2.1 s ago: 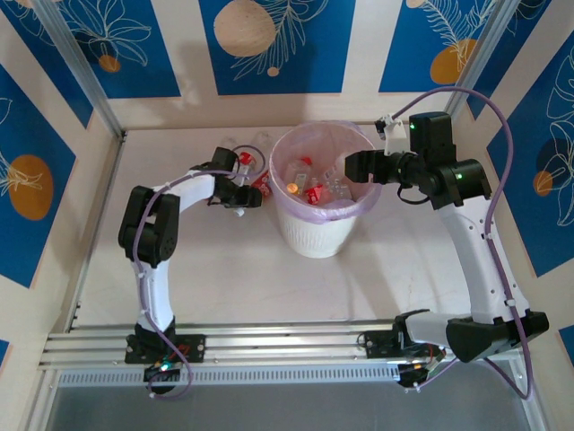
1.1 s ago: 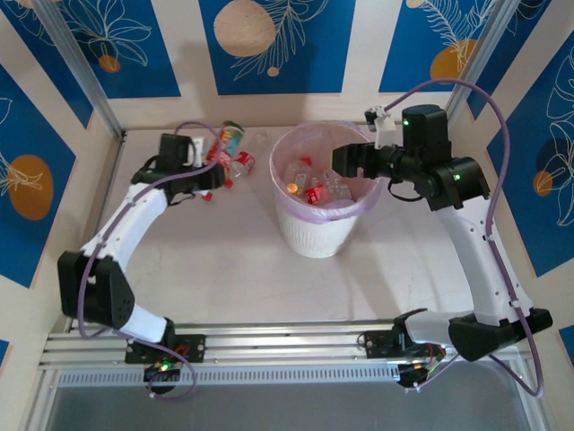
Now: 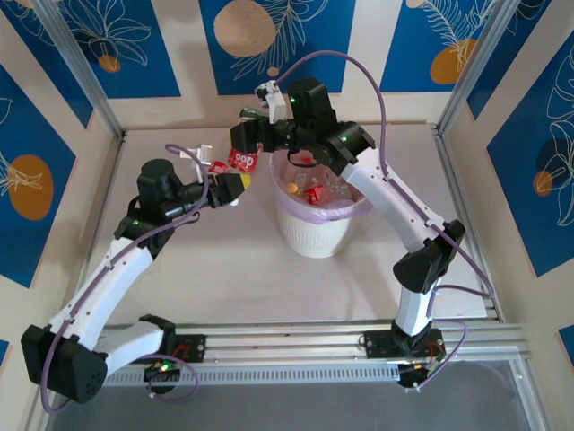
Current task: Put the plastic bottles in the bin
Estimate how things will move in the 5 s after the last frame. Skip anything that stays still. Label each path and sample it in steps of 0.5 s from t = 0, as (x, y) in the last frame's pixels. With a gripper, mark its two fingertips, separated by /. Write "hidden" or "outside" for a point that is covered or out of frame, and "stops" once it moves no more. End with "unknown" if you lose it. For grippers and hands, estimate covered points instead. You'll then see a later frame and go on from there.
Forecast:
white-capped bottle with green base: (245, 152) (273, 126) (302, 99) (315, 106) (318, 135) (321, 163) (323, 180) (324, 189) stops
robot's left gripper: (240, 179)/(249, 179) (239, 176)/(254, 176) (236, 177)/(250, 178) (258, 170)/(279, 170) (268, 170)/(289, 169) (268, 169)/(289, 168) (267, 169)/(287, 168) (266, 170)/(287, 169) (247, 151)/(271, 152) (198, 140)/(225, 135) (199, 173)/(223, 168)
robot's right gripper: (230, 137)/(251, 132) (234, 130)/(248, 127) (274, 84)/(289, 80) (317, 102)/(333, 93) (309, 131)/(321, 119) (304, 155)/(320, 135) (318, 124)/(327, 116) (311, 157)/(319, 153) (313, 142)/(334, 134) (334, 147)/(357, 143) (346, 157)/(370, 155)

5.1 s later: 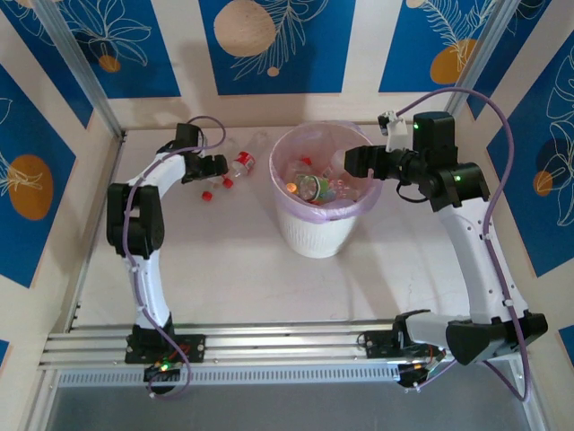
clear red-capped cola bottle: (220, 166) (212, 164) (210, 163) (198, 145) (223, 144) (250, 150) (260, 147) (290, 122) (334, 108) (333, 134) (323, 142)
robot's left gripper: (198, 175)/(222, 170) (203, 183)/(222, 179) (204, 183)/(220, 179) (187, 161)/(201, 157) (221, 160)/(231, 158) (251, 175)/(259, 177) (257, 175)/(267, 178) (258, 172)/(267, 179) (262, 166)/(279, 166) (270, 167)/(285, 169) (271, 166)/(285, 168)
robot's right gripper: (347, 158)/(371, 156) (348, 159)/(372, 157) (350, 159)/(374, 158) (345, 157)/(368, 157) (284, 137)/(309, 130) (251, 130)/(275, 122) (260, 121)/(273, 118) (284, 89)/(297, 85) (364, 75)/(380, 73) (330, 111)/(344, 111) (313, 122)/(326, 120)

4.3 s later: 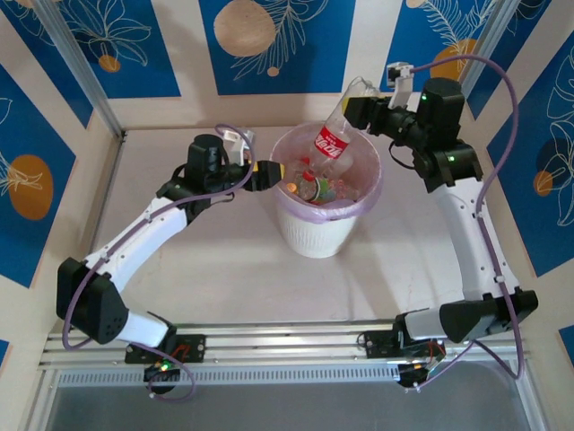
clear red-capped cola bottle: (337, 131) (327, 139) (317, 146) (308, 154) (315, 152) (323, 151) (314, 161) stops
robot's left gripper: (266, 168)/(283, 170) (272, 167)/(285, 169) (272, 166)/(285, 168) (271, 166)/(284, 168) (271, 166)/(284, 167) (272, 166)/(284, 167) (272, 165)/(284, 167) (272, 165)/(284, 167) (272, 165)/(285, 167) (267, 165)/(286, 167) (213, 133)/(238, 134)
robot's right gripper: (345, 101)/(359, 101) (317, 120)/(331, 119) (306, 129)/(319, 126) (307, 127)/(321, 123) (333, 97)/(350, 90) (316, 138)/(330, 125) (320, 129)/(341, 112) (290, 124)/(301, 119) (292, 133)/(301, 129) (312, 129)/(326, 126) (336, 126)/(352, 124)

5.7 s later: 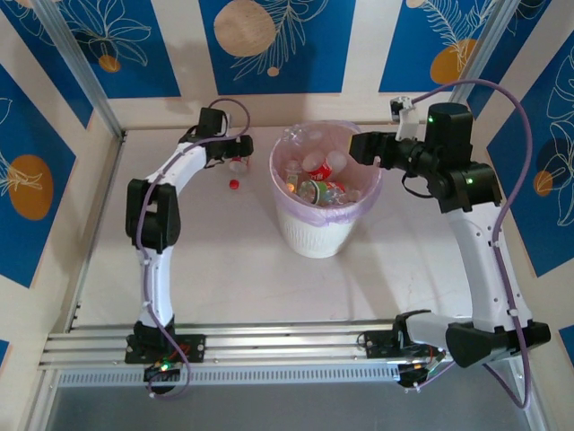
clear red-capped cola bottle: (240, 158) (231, 152) (222, 147) (219, 144) (237, 155) (253, 159) (255, 157) (292, 141) (329, 125) (348, 123) (342, 148)
robot's left gripper: (220, 151)/(247, 148) (225, 168)/(246, 166) (220, 167)/(237, 165) (206, 159)/(221, 157) (237, 173)/(249, 176) (249, 173)/(259, 177) (250, 169)/(266, 179) (236, 175)/(252, 188) (253, 172)/(272, 176) (262, 168)/(280, 169) (265, 165)/(283, 165)
robot's right gripper: (352, 141)/(374, 140) (355, 143)/(378, 143) (356, 143)/(377, 143) (327, 129)/(349, 128) (256, 124)/(280, 113) (251, 125)/(269, 120) (254, 123)/(266, 120) (279, 86)/(292, 83) (372, 64)/(387, 64) (350, 94)/(367, 85) (325, 131)/(339, 116)

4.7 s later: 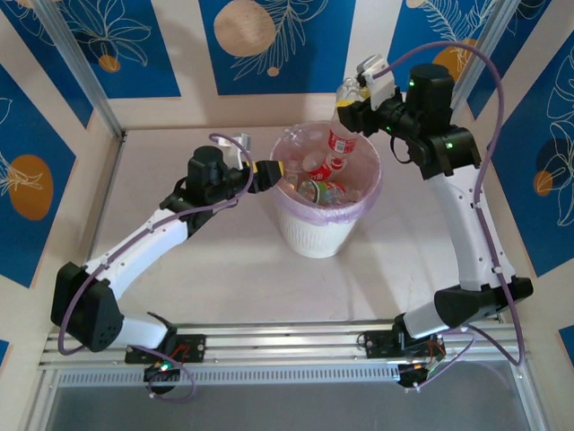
clear red-capped cola bottle: (344, 130) (340, 160) (340, 167) (341, 169) (344, 171) (348, 173) (353, 179) stops
robot's left gripper: (264, 166)/(282, 167) (265, 165)/(283, 165) (266, 165)/(283, 165) (266, 165)/(283, 165) (267, 165)/(283, 165) (267, 165)/(283, 165) (263, 153)/(287, 154) (189, 154)/(223, 155) (160, 217)/(194, 216) (161, 208)/(192, 207) (163, 204)/(195, 204)
robot's right gripper: (340, 104)/(357, 92) (320, 141)/(332, 124) (322, 144)/(341, 122) (324, 132)/(335, 124) (312, 152)/(320, 146) (332, 130)/(352, 124) (394, 144)/(416, 148) (394, 197)/(425, 209) (383, 203)/(413, 214) (377, 197)/(407, 204) (374, 197)/(404, 201)

